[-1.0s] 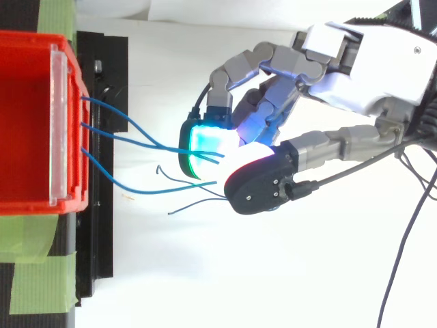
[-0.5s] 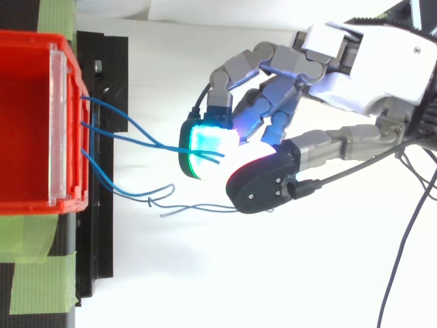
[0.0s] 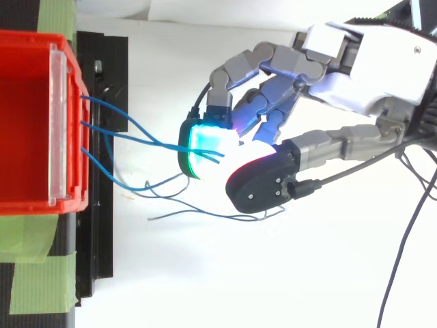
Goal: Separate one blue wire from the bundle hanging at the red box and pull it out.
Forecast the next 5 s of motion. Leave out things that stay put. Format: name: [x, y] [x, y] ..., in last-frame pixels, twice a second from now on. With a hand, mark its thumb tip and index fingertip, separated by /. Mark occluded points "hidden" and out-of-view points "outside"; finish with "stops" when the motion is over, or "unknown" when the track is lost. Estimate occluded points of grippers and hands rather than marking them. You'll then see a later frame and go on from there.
blue wire: [203, 152] [205, 153] [214, 151] [217, 153] [210, 153] [206, 154] [205, 154] [203, 154] stops
blue wire with tape mark: [208, 159] [209, 160] [215, 163] [216, 165] [208, 180] [206, 181] [206, 181] [205, 181] [202, 178] [200, 174] [197, 169]
robot hand: [227, 187]/[206, 175] [226, 186]/[206, 175] [225, 183]/[206, 175] [225, 188]/[206, 175] [229, 212]/[206, 175] [229, 208]/[205, 175] [231, 183]/[206, 175] [224, 177]/[207, 175] [219, 177]/[208, 175] [220, 178]/[211, 176] [222, 179]/[214, 176]

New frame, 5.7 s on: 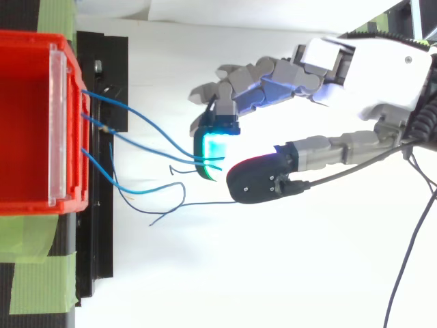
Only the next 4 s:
blue wire: [203, 159] [207, 134] [211, 109] [213, 91] [212, 86] [211, 80] [210, 77] stops
blue wire with tape mark: [195, 163] [174, 166] [154, 169] [143, 170] [146, 169] [149, 168] stops
blue wire: [150, 191] [147, 194] [144, 198] [142, 200] stops
robot hand: [225, 181]/[218, 177] [242, 159]/[238, 162] [259, 137]/[258, 147] [270, 126]/[270, 139] [272, 129]/[268, 143] [274, 133]/[267, 146] stops

